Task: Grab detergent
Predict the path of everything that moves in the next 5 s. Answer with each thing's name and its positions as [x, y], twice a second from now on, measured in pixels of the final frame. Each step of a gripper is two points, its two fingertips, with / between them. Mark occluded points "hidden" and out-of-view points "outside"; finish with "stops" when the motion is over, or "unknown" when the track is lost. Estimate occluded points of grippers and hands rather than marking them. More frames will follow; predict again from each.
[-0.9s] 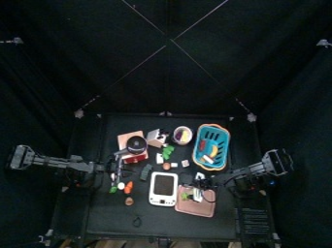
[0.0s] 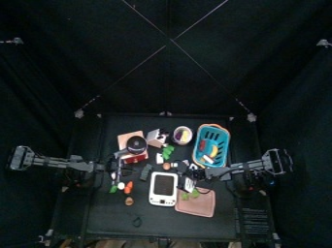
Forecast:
robot's left gripper: [136, 168]/[135, 176] [134, 164]/[133, 171] [134, 150]/[135, 157] [135, 142]/[138, 152] [135, 140]/[138, 151] [133, 144]/[136, 155] [126, 147]/[129, 158] stops
robot's right gripper: [177, 187]/[180, 176] [168, 176]/[171, 165] [168, 174]/[170, 163] [170, 175]/[172, 164] [165, 171]/[168, 161] [156, 163]/[163, 156] [153, 161]/[162, 156] [153, 159]/[163, 154] [151, 160]/[160, 154] stops

